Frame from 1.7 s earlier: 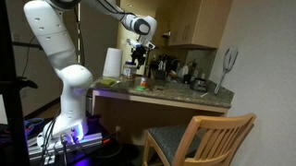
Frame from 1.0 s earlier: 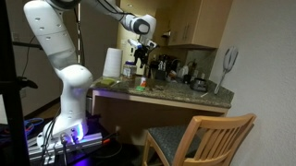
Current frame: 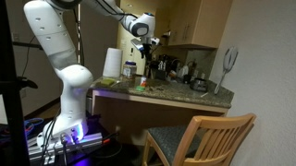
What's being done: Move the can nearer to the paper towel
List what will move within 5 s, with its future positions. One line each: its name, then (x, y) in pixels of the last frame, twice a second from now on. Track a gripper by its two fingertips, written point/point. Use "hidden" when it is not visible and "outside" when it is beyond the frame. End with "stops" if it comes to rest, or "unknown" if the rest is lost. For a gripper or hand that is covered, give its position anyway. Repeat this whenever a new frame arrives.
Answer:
gripper: (148, 64)/(143, 59) (155, 59)/(149, 53) (151, 63)/(146, 58) (143, 64)/(138, 58) (140, 45)/(134, 42) (141, 44)/(136, 41) (147, 67)/(144, 63) (146, 69)/(143, 65) (144, 65)/(141, 64) stops

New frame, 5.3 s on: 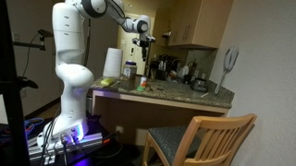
small white and orange can: (143, 82) (143, 82) (143, 82) (143, 82) (143, 82) (143, 82) (141, 80) (133, 72) (126, 69) stops
gripper: (144, 61)/(143, 59) (144, 49)/(143, 46) (143, 72)/(144, 68) (145, 78)/(146, 73) (143, 83)/(145, 78) (145, 83)/(146, 80) (144, 81)/(144, 78) (137, 73)/(137, 70) (128, 68)/(127, 66) stops

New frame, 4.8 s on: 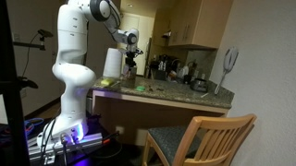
small white and orange can: (127, 71) (126, 70) (121, 69) (115, 68) (108, 67) (96, 68) (99, 69) (111, 71) (115, 72) stops
gripper: (130, 71)/(127, 69) (129, 70)/(126, 68) (129, 70)/(125, 68) (133, 69)/(128, 68) (112, 65)/(108, 65) (99, 68)/(96, 67) (102, 68)/(100, 67) (116, 71)/(115, 69) (117, 72)/(117, 70) stops

